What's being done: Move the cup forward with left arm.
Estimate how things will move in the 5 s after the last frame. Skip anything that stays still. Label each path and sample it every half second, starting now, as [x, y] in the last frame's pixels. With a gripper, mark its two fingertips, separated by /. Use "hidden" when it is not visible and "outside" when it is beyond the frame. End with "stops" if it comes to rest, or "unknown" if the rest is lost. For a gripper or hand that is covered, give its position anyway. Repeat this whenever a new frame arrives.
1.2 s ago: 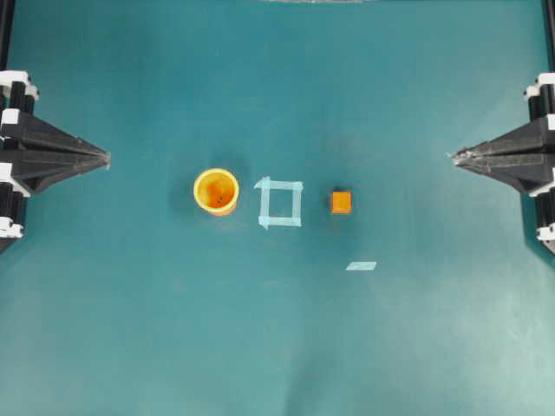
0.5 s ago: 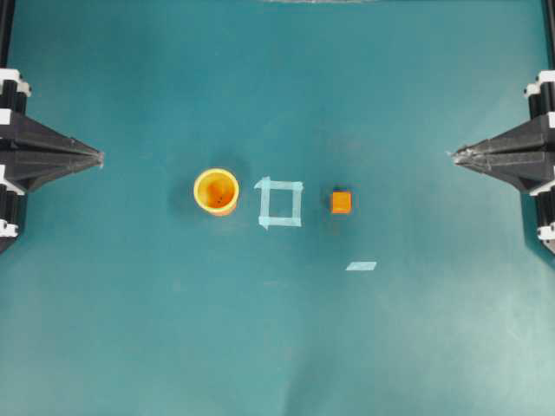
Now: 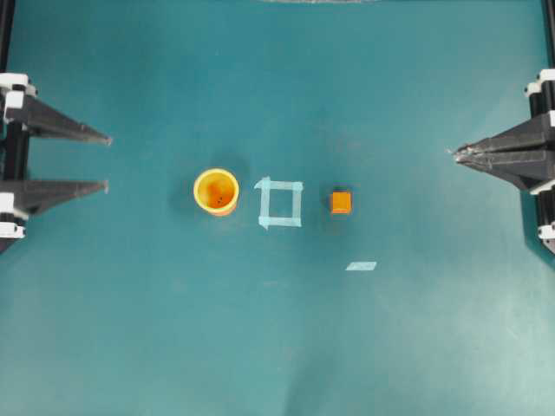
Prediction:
orange cup: [216, 192] [216, 192] [216, 192] [216, 192] [216, 192] [218, 193] [223, 194] [228, 195] [229, 197] [227, 213] [222, 267]
robot's left gripper: [111, 132]/[106, 191] [132, 144]/[128, 204] [155, 141]/[155, 200] [178, 156]/[178, 210] [195, 164]/[196, 216] [213, 172]/[213, 223] [223, 173]/[222, 224] [236, 170]/[236, 222] [235, 174]/[235, 218] [235, 186]/[231, 233] [232, 242]/[220, 291]
robot's right gripper: [471, 164]/[469, 141] [472, 162]/[470, 139] [475, 159]/[473, 135] [478, 156]/[476, 132] [485, 154]/[483, 129] [485, 153]/[483, 129] [485, 153]/[483, 129] [485, 153]/[483, 129] [486, 152]/[485, 127] stops

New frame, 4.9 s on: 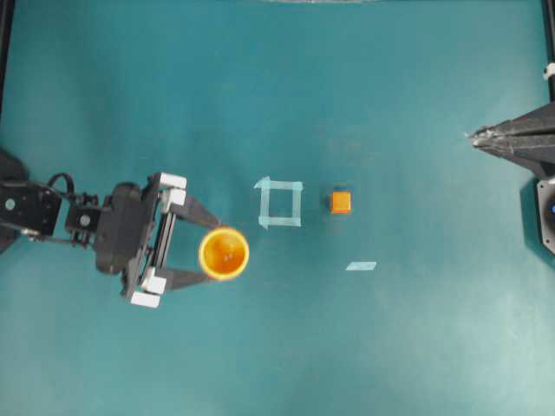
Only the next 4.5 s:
orange cup: [224, 253] [213, 324] [206, 372] [202, 404] [201, 411] stops
robot's left gripper: [234, 230]/[223, 280] [224, 302]/[204, 350] [220, 366]/[191, 413] [219, 405]/outside stops
robot's right gripper: [489, 149]/[487, 124] [490, 148]/[488, 124] [492, 148]/[490, 123] [499, 145]/[497, 119] [503, 144]/[501, 118] stops

